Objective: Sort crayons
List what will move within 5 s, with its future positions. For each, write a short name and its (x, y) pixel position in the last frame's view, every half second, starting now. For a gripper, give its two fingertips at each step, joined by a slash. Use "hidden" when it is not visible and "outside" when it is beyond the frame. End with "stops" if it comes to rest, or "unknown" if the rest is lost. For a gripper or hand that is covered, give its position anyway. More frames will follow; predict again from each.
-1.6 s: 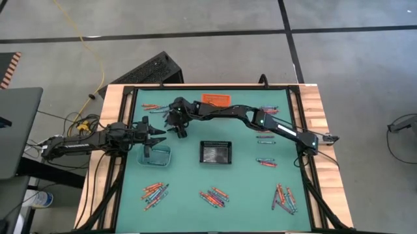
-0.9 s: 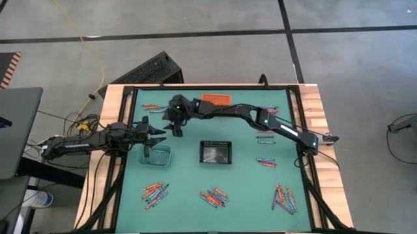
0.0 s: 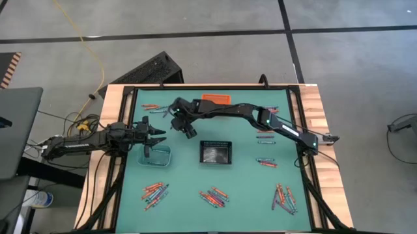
robot's right gripper: (178, 130)/(174, 123) (168, 126)/(167, 118) (168, 115)/(170, 111) (169, 117)/(169, 117) (175, 121)/(175, 121) (178, 127)/(178, 127) (179, 121)/(179, 121) (180, 125)/(177, 122) (174, 125)/(171, 120) (174, 127)/(170, 124) (177, 123)/(173, 122)

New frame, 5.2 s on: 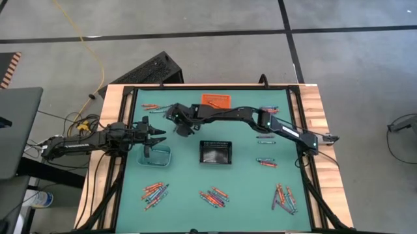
purple crayon: (177, 126) (177, 126) (177, 126) (177, 126) (177, 126) (177, 126) (177, 126) hidden hidden (186, 127) (188, 126)
robot's right gripper: (179, 122)/(176, 120) (179, 124)/(176, 123) (179, 124)/(177, 122) (177, 124)/(175, 122) (168, 125)/(166, 122) (169, 109)/(170, 107) (181, 111)/(184, 110) (174, 119)/(176, 117) (174, 132)/(176, 130) (187, 139)/(188, 136) (188, 128)/(190, 125)

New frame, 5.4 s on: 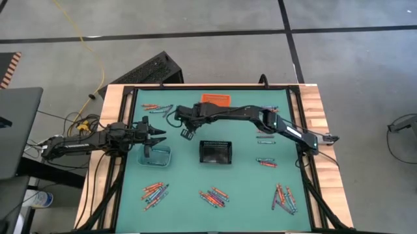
purple crayon: hidden (192, 127) (193, 127) hidden hidden hidden hidden hidden hidden (216, 153) (216, 153)
robot's right gripper: (190, 124)/(192, 121) (190, 122)/(193, 119) (189, 126)/(193, 120) (192, 127)/(192, 126) (188, 122)/(188, 122) (206, 130)/(206, 130) (218, 152)/(218, 152) (214, 152)/(214, 152) (214, 152)/(214, 149) (221, 171)/(221, 166) (228, 190)/(229, 185)

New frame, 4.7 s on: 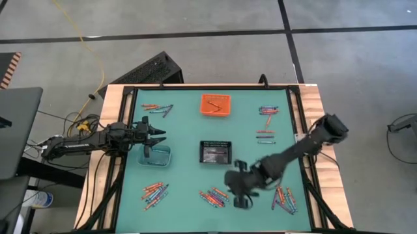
robot's right gripper: (228, 191)/(229, 186) (223, 191)/(224, 187) (219, 194)/(220, 190) (219, 195)/(220, 191) (218, 194)/(219, 191) (217, 193)/(218, 190) (221, 196)/(222, 194) (227, 196)/(227, 192) (229, 198)/(230, 192) (231, 200)/(232, 194) (233, 203)/(234, 197)

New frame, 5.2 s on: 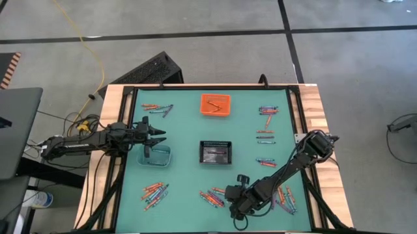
teal crayon: (221, 196) (221, 196) (222, 196) (211, 188) (184, 171) (169, 160) (160, 153) (158, 152) (158, 152) (158, 152) hidden
teal crayon: (209, 201) (209, 201) (207, 205) (204, 210) stops
orange crayon: (208, 198) (208, 198) (206, 201) (204, 205) stops
purple crayon: (216, 197) (216, 197) (215, 200) (214, 204) stops
robot's left gripper: (166, 133)/(166, 138) (166, 133)/(166, 138) (166, 133)/(166, 138) (166, 133)/(166, 138) (166, 133)/(166, 138) (166, 133)/(166, 138) (166, 133)/(167, 138) (166, 133)/(167, 138) (166, 132)/(166, 136) (170, 141)/(171, 145) (169, 174)/(170, 179)
robot's right gripper: (232, 203)/(233, 197) (231, 200)/(231, 198) (232, 201)/(232, 200) (216, 186)/(216, 186) (183, 172)/(183, 171) (162, 159)/(162, 159) (163, 155)/(163, 152) (203, 151)/(202, 147) (236, 153)/(236, 150) (247, 143)/(248, 140) (250, 141)/(251, 138)

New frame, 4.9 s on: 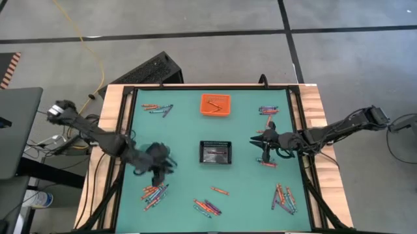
orange crayon: (153, 187) hidden hidden hidden (153, 187) (153, 187) (153, 187) (153, 187) (153, 185) (167, 176) (190, 139)
robot's left gripper: (173, 167)/(174, 172) (158, 181)/(160, 186) (152, 182)/(153, 187) (150, 183)/(152, 188) (144, 186)/(146, 191) (147, 185)/(149, 190) (147, 182)/(149, 187) (149, 180)/(151, 185) (149, 180)/(149, 181) (163, 174)/(163, 175) (202, 141)/(202, 141)

